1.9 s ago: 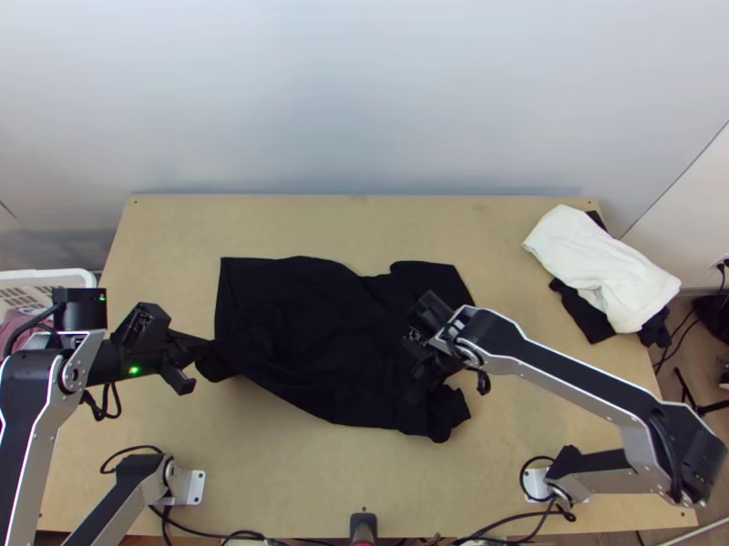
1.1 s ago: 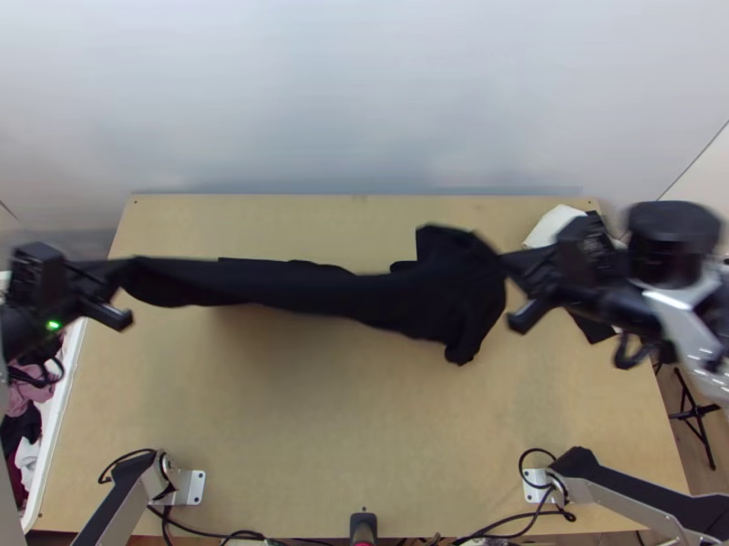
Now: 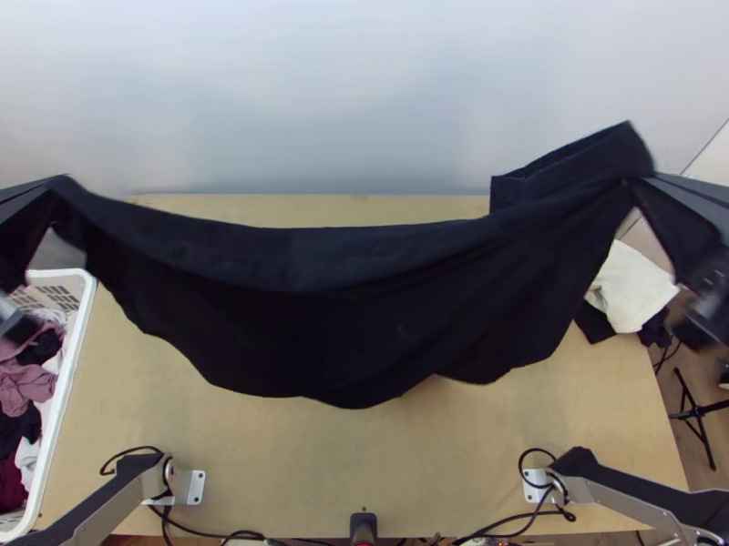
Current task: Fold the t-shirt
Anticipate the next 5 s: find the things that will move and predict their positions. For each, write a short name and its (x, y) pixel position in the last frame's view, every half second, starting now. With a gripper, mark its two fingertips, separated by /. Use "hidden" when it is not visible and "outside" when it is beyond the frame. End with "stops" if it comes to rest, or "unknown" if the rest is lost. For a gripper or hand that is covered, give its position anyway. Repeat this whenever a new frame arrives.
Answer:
black t-shirt: (353, 290) (382, 367) (365, 402) (354, 396) (345, 364) (339, 344) (337, 343) (336, 349) (336, 355) stops
robot's left gripper: (68, 175)/(68, 175) outside (133, 268)/(133, 268) (227, 282)/(227, 282) (231, 253)/(231, 253) (225, 240)/(225, 240) (225, 254)/(225, 254) (221, 284)/(221, 284) (207, 292)/(207, 292) (217, 315)/(224, 320) (190, 291)/(215, 309)
robot's right gripper: (619, 162)/(619, 161) outside (563, 237)/(563, 237) (440, 261)/(440, 261) (442, 234)/(442, 234) (441, 223)/(441, 223) (418, 250)/(418, 250) (432, 289)/(432, 289) (457, 307)/(457, 307) (450, 324)/(457, 320) (455, 332)/(486, 315)

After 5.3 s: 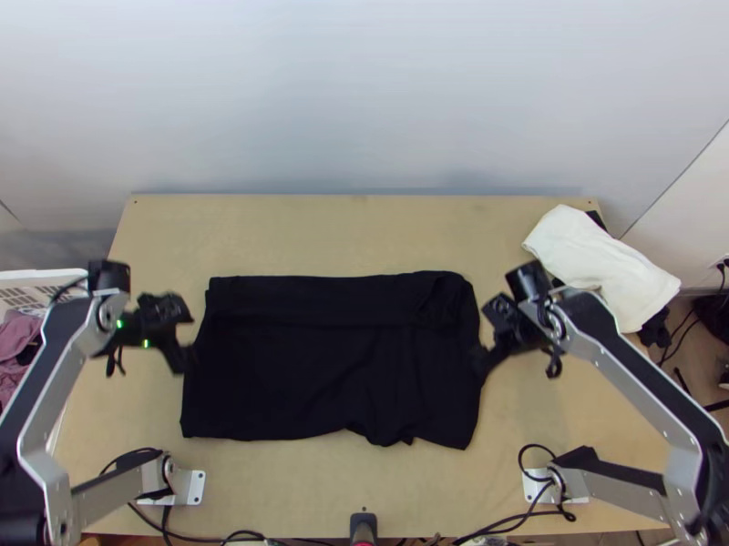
robot's left gripper: (194, 319)/(212, 350) (202, 380)/(204, 423) (215, 404)/(211, 448) (221, 384)/(224, 425) (240, 396)/(244, 436) (242, 397)/(246, 437) (237, 400)/(240, 440) (232, 410)/(232, 441) (233, 424)/(233, 424) (238, 406)/(238, 406) (235, 396)/(235, 396)
robot's right gripper: (464, 360)/(494, 337) (473, 431)/(495, 395) (469, 441)/(488, 404) (467, 435)/(487, 399) (463, 432)/(483, 397) (459, 433)/(477, 400) (460, 437)/(477, 405) (460, 429)/(471, 409) (462, 420)/(462, 418) (460, 414)/(460, 414) (455, 440)/(467, 418)

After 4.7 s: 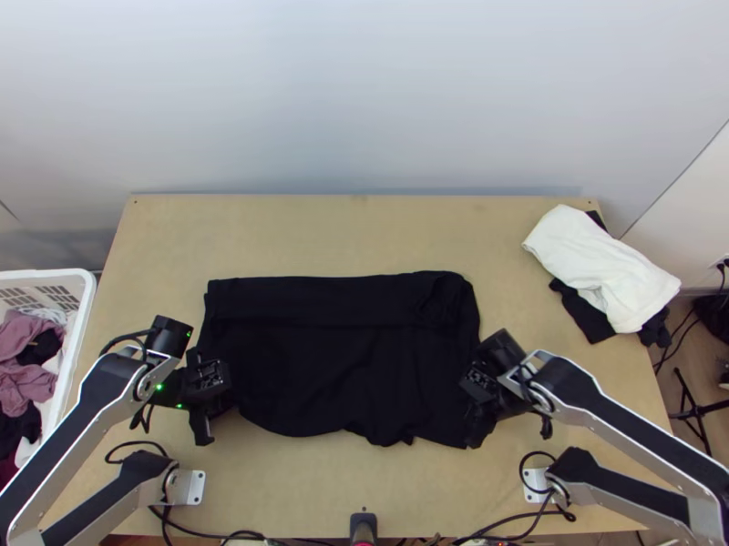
black t-shirt: (338, 356) (340, 354) (342, 352) (341, 339) (340, 326) (339, 319) stops
robot's left gripper: (237, 404)/(237, 404) (234, 394)/(234, 394) (228, 381)/(228, 381) (214, 345)/(214, 345) (219, 320)/(219, 320) (223, 313)/(223, 313) (212, 297)/(219, 316) (197, 271)/(207, 290) (226, 291)/(236, 312) (241, 308)/(257, 321) (217, 317)/(236, 325)
robot's right gripper: (458, 422)/(464, 412) (458, 432)/(460, 427) (464, 415)/(464, 415) (473, 364)/(473, 364) (472, 321)/(472, 321) (458, 296)/(459, 296) (451, 301)/(465, 297) (459, 295)/(478, 291) (425, 303)/(425, 303) (377, 303)/(377, 303) (369, 316)/(369, 316)

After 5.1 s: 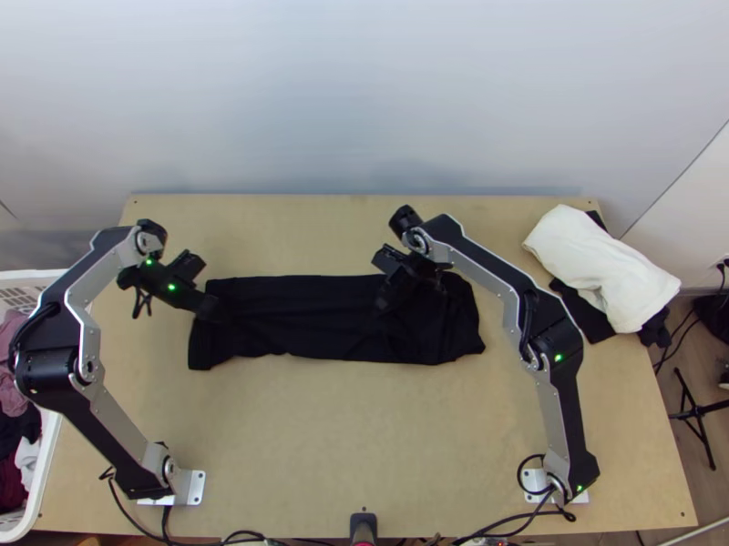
robot's left gripper: (209, 315)/(230, 324) (156, 288)/(179, 300) (160, 320)/(182, 328) (170, 323)/(193, 324) (179, 326)/(202, 324) (193, 325)/(215, 322) (216, 323)/(228, 320) (226, 320)/(227, 320) (218, 320)/(219, 320) (207, 320)/(208, 320) (218, 312)/(219, 312)
robot's right gripper: (372, 317)/(372, 317) (391, 314)/(391, 314) (399, 309)/(399, 309) (395, 308)/(396, 308) (396, 310)/(396, 310) (396, 312)/(396, 312) (395, 312)/(395, 312) (395, 314)/(395, 313) (395, 315)/(395, 315) (386, 319)/(386, 319) (380, 306)/(380, 306)

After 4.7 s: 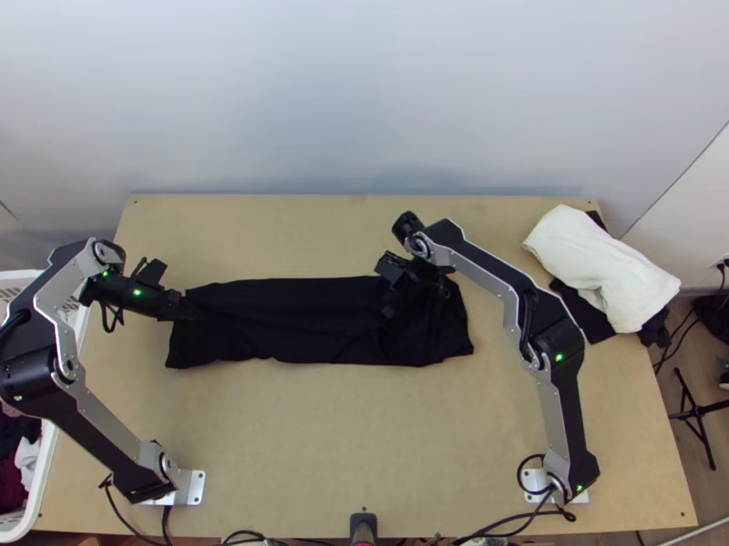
black t-shirt: (321, 321) (346, 319) (371, 317) (392, 318) (408, 317) (408, 319) (408, 320) (408, 320) (408, 320) (411, 318) (418, 320)
robot's left gripper: (206, 320)/(206, 320) (237, 303)/(237, 303) (322, 286)/(323, 287) (400, 297)/(401, 297) (449, 307)/(450, 308) (434, 305)/(450, 309) (400, 292)/(415, 297) (348, 309)/(365, 322) (341, 312)/(360, 324) (343, 314)/(362, 327) (346, 307)/(365, 322)
robot's right gripper: (377, 322)/(377, 322) (399, 292)/(399, 292) (443, 293)/(443, 293) (475, 301)/(475, 301) (500, 308)/(500, 308) (501, 309)/(501, 309) (492, 307)/(492, 307) (444, 300)/(444, 300) (413, 311)/(413, 311) (447, 313)/(447, 313) (502, 318)/(504, 317)

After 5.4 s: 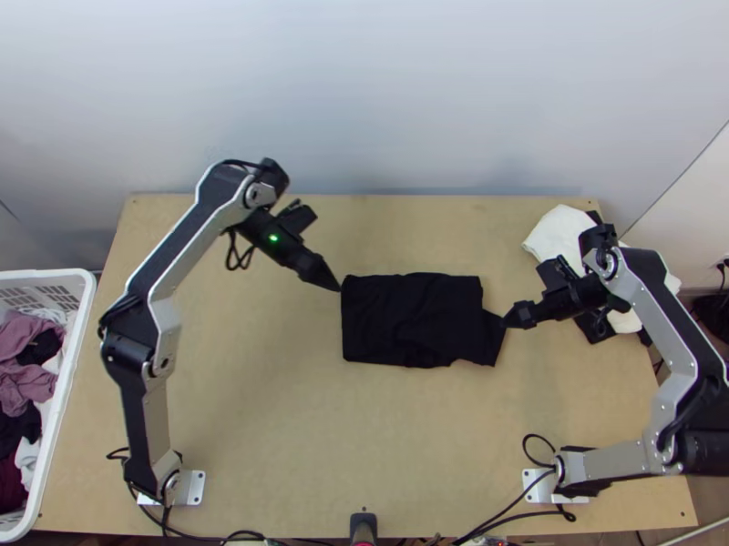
black t-shirt: (418, 320) (418, 320) (418, 320) (413, 319) (395, 316) (408, 289) (442, 253) (492, 211) (545, 182) (595, 206) (604, 237)
robot's left gripper: (328, 284)/(342, 294) (292, 295)/(308, 300) (256, 307)/(280, 317) (239, 319)/(265, 331) (227, 338)/(254, 350) (218, 347)/(245, 359) (213, 346)/(240, 358) (208, 355)/(234, 368) (206, 366)/(232, 380) (208, 368)/(233, 383) (211, 370)/(235, 385)
robot's right gripper: (497, 326)/(523, 319) (492, 323)/(511, 328) (474, 325)/(493, 333) (436, 325)/(457, 327) (418, 321)/(422, 321) (409, 292)/(411, 292) (434, 254)/(436, 254) (472, 191)/(473, 192) (548, 163)/(550, 165) (607, 188)/(608, 190) (618, 244)/(620, 246)

